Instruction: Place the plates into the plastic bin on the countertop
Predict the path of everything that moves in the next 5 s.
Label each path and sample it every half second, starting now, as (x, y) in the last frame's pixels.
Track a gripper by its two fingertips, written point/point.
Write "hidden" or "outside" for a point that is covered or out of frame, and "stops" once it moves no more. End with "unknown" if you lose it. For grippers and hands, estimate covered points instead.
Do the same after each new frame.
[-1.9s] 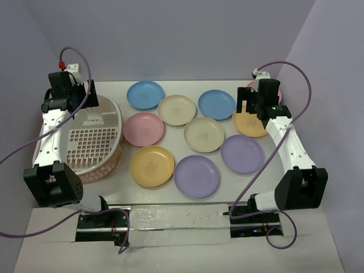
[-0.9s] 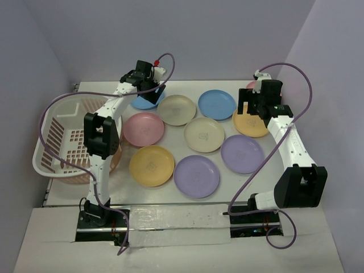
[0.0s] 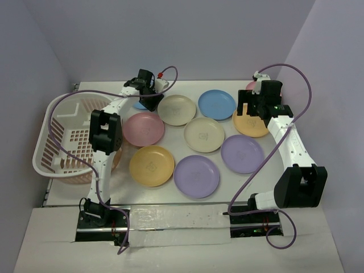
blue plate: (145, 95) (146, 96) (138, 93) (124, 71) (108, 84) (98, 115) (94, 122) (90, 124) (89, 125) (88, 129) (91, 134)
blue plate: (217, 105) (217, 105) (217, 105) (217, 105) (217, 105) (217, 105) (217, 105) (217, 105) (217, 101) (216, 96) (209, 90)
robot's left gripper: (148, 105)/(154, 110) (150, 108)/(151, 109) (149, 100)/(149, 100) (151, 57)/(151, 57) (113, 100)/(113, 100) (113, 116)/(113, 116) (111, 118)/(111, 118) (106, 119)/(106, 119) (106, 120)/(106, 120) (102, 125)/(102, 125) (104, 138)/(104, 138)
robot's right gripper: (238, 109)/(258, 109) (238, 110)/(257, 109) (237, 110)/(255, 109) (237, 108)/(256, 104) (224, 118)/(233, 106) (232, 119)/(233, 107) (230, 121)/(229, 110) (226, 123)/(224, 113) (224, 119)/(223, 117) (221, 108)/(221, 108) (221, 88)/(221, 88)

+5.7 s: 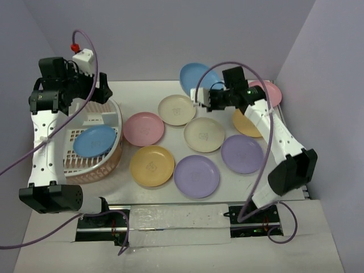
blue plate: (201, 82) (179, 107) (173, 114) (172, 115) (155, 109) (117, 108) (97, 128) (94, 138) stops
robot's left gripper: (93, 87)/(112, 93) (134, 98)/(147, 106) (142, 109)/(149, 112) (147, 113)/(153, 115) (145, 110)/(145, 110) (71, 109)/(71, 109) (71, 136)/(71, 136) (70, 142)/(79, 138) (109, 89)/(124, 97) (154, 132)/(163, 139) (159, 139)/(163, 141)
robot's right gripper: (204, 103)/(204, 103) (186, 128)/(186, 128) (182, 133)/(182, 133) (180, 134)/(180, 134) (181, 143)/(174, 125) (184, 137)/(181, 115) (191, 123)/(198, 102) (193, 122)/(201, 103) (209, 106)/(223, 93) (240, 99)/(256, 93) (242, 97)/(259, 92)

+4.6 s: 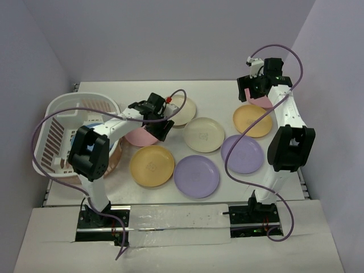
pink plate: (143, 129) (144, 130) (142, 120) (127, 96) (89, 105) (92, 128) (92, 138) stops
robot's left gripper: (156, 134)/(164, 140) (160, 138)/(162, 140) (160, 126)/(160, 126) (153, 96)/(153, 96) (103, 116)/(103, 116) (105, 136)/(105, 136) (96, 132)/(106, 142) (91, 98)/(107, 106) stops
robot's right gripper: (239, 98)/(256, 93) (243, 97)/(260, 92) (243, 97)/(260, 92) (242, 96)/(259, 91) (241, 97)/(258, 92) (242, 98)/(258, 92) (243, 99)/(259, 93) (246, 103)/(257, 98) (245, 98)/(254, 95) (245, 101)/(252, 98) (249, 98)/(249, 98)

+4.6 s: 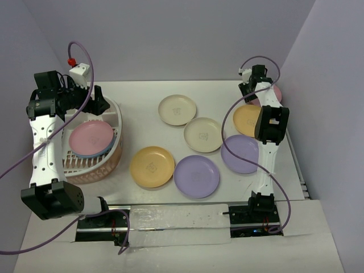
pink plate: (263, 94) (265, 93) (251, 75) (211, 93) (178, 127) (171, 130) (157, 120) (118, 103) (90, 123) (89, 135) (90, 136)
robot's left gripper: (93, 98)/(109, 105) (92, 99)/(108, 105) (89, 100)/(108, 104) (90, 74)/(106, 76) (141, 108)/(152, 113) (146, 119)/(154, 123) (153, 121)/(153, 121) (91, 100)/(91, 100) (64, 130)/(64, 130) (64, 135)/(75, 131) (118, 106)/(128, 116)
robot's right gripper: (245, 102)/(251, 99) (249, 97)/(249, 97) (239, 82)/(239, 82) (195, 121)/(195, 121) (178, 151)/(178, 151) (174, 151)/(174, 151) (173, 152)/(173, 149) (179, 148)/(181, 128) (201, 122)/(213, 106) (212, 116)/(227, 105) (232, 113)/(248, 107)

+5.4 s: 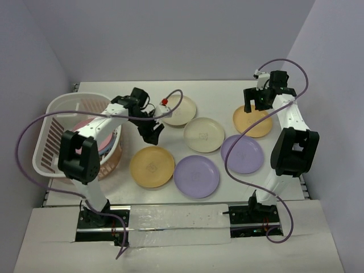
yellow plate: (152, 167) (152, 167) (155, 166) (157, 164) (153, 149) (128, 116) (94, 107) (80, 123) (89, 134) stops
yellow plate: (253, 121) (253, 121) (253, 121) (253, 121) (251, 120) (250, 117) (243, 102) (225, 91) (192, 97) (158, 109) (153, 117)
robot's left gripper: (153, 135)/(157, 143) (154, 144)/(157, 149) (154, 149)/(155, 149) (154, 146)/(154, 146) (145, 132)/(145, 132) (120, 101)/(120, 101) (46, 97)/(46, 97) (57, 125)/(57, 125) (63, 127)/(76, 124) (105, 94)/(118, 98) (125, 106)/(135, 110)
robot's right gripper: (245, 110)/(261, 107) (250, 112)/(267, 109) (258, 116)/(275, 116) (267, 129)/(278, 132) (265, 130)/(270, 133) (265, 126)/(265, 126) (266, 109)/(266, 109) (239, 95)/(239, 95) (212, 93)/(212, 93) (178, 100)/(178, 100) (172, 107)/(172, 107)

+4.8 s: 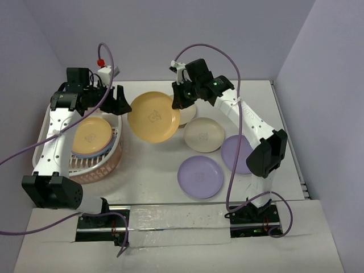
yellow plate: (154, 117) (151, 117) (106, 104) (89, 124) (87, 132) stops
purple plate: (200, 177) (200, 177) (200, 177) (200, 177) (200, 177) (200, 177) (200, 177) (200, 177) (200, 177) (196, 184) (188, 161)
robot's left gripper: (120, 105)/(131, 109) (131, 109)/(132, 110) (92, 103)/(92, 103) (65, 124)/(65, 124) (59, 130)/(73, 127) (96, 113)/(110, 117) (169, 151)/(177, 158) (177, 164)/(185, 170) (182, 166)/(188, 171) (185, 169)/(185, 169) (176, 149)/(176, 149)
robot's right gripper: (173, 107)/(173, 107) (171, 107)/(171, 107) (175, 110)/(189, 104) (216, 108)/(231, 106) (218, 130)/(225, 126) (214, 151)/(219, 147) (240, 138)/(249, 134) (254, 142)/(264, 137) (255, 142)/(262, 138) (254, 143)/(255, 143) (255, 142)/(255, 142)

